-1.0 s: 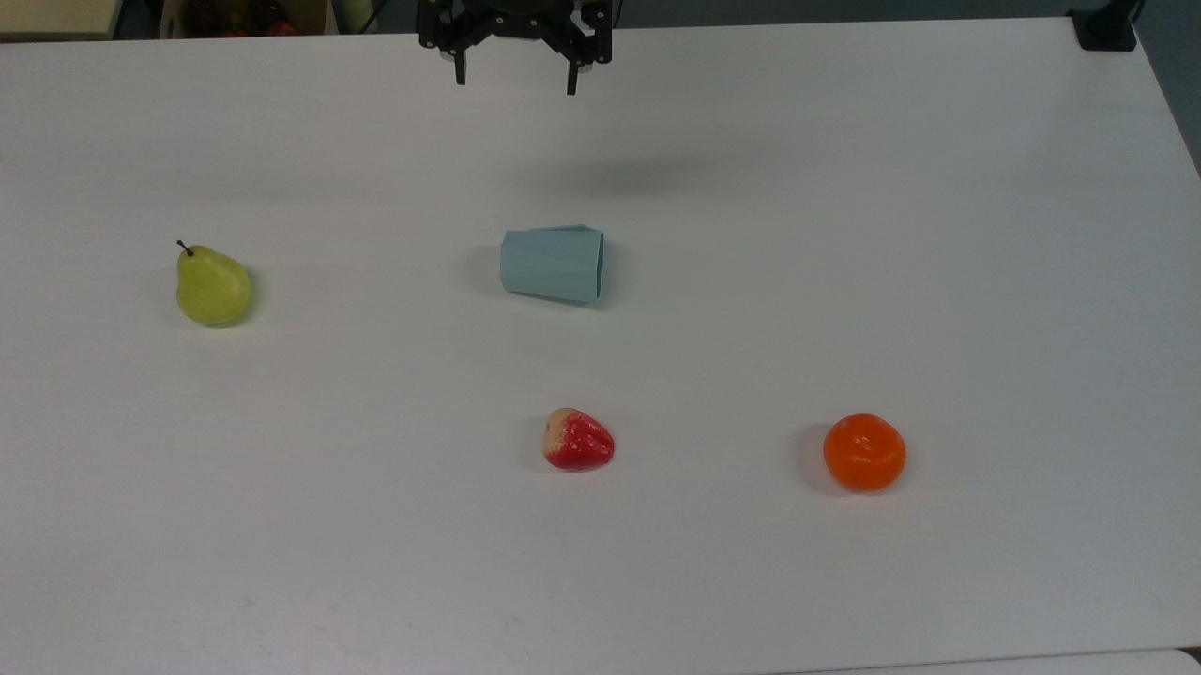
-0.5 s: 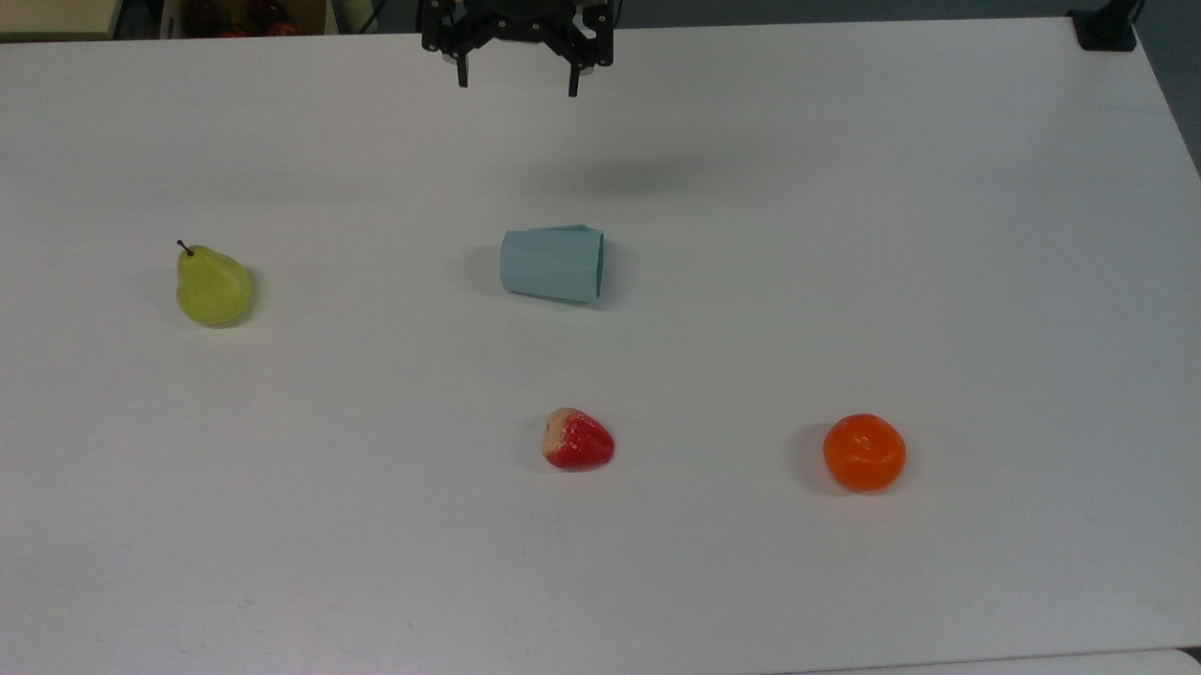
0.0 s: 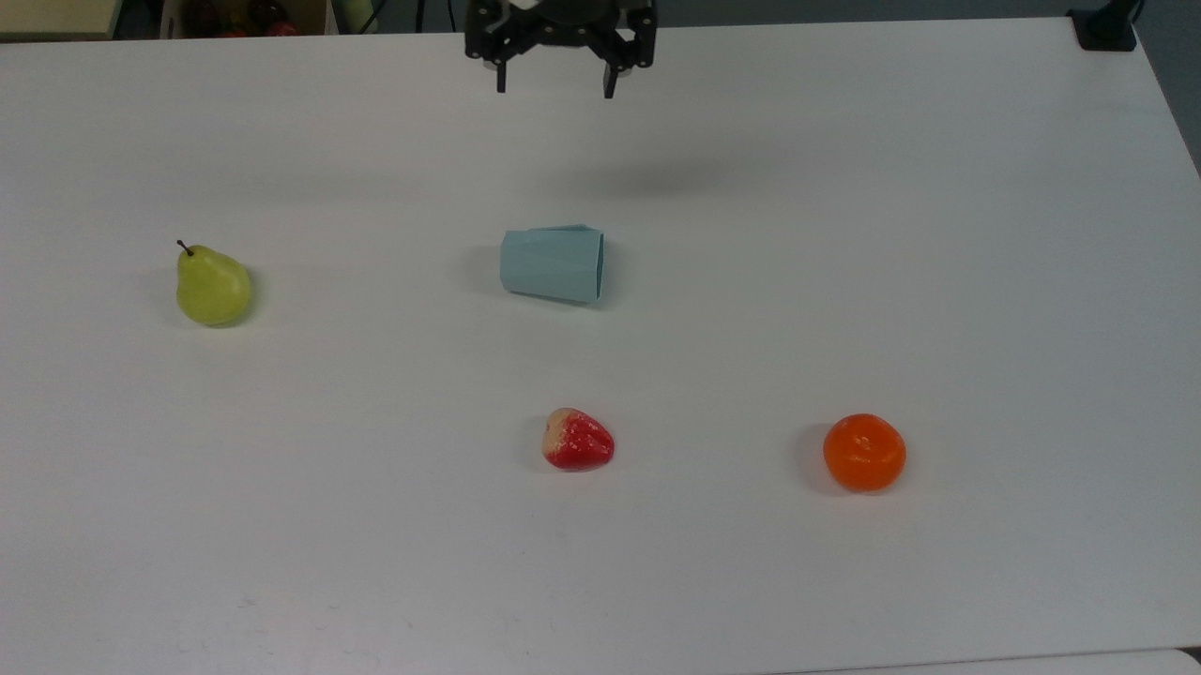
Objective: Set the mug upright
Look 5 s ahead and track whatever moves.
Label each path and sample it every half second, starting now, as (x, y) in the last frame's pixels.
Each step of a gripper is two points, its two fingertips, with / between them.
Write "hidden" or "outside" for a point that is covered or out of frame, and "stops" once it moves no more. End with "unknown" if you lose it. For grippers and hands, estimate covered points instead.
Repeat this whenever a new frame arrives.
teal hexagonal mug: (554, 264) (554, 264) (554, 264) (554, 264) (553, 263) (554, 254) (560, 237) (609, 236) (662, 254) (678, 269) (679, 274)
gripper: (502, 88)/(601, 92) (554, 134)/(635, 153) (575, 192)/(636, 219) (556, 222)/(608, 256) (535, 233)/(574, 261) (530, 238)/(537, 243) (520, 229)/(525, 233) (566, 207)/(573, 208) (629, 270)/(636, 270) (635, 272)/(653, 269) (608, 262)/(669, 252)

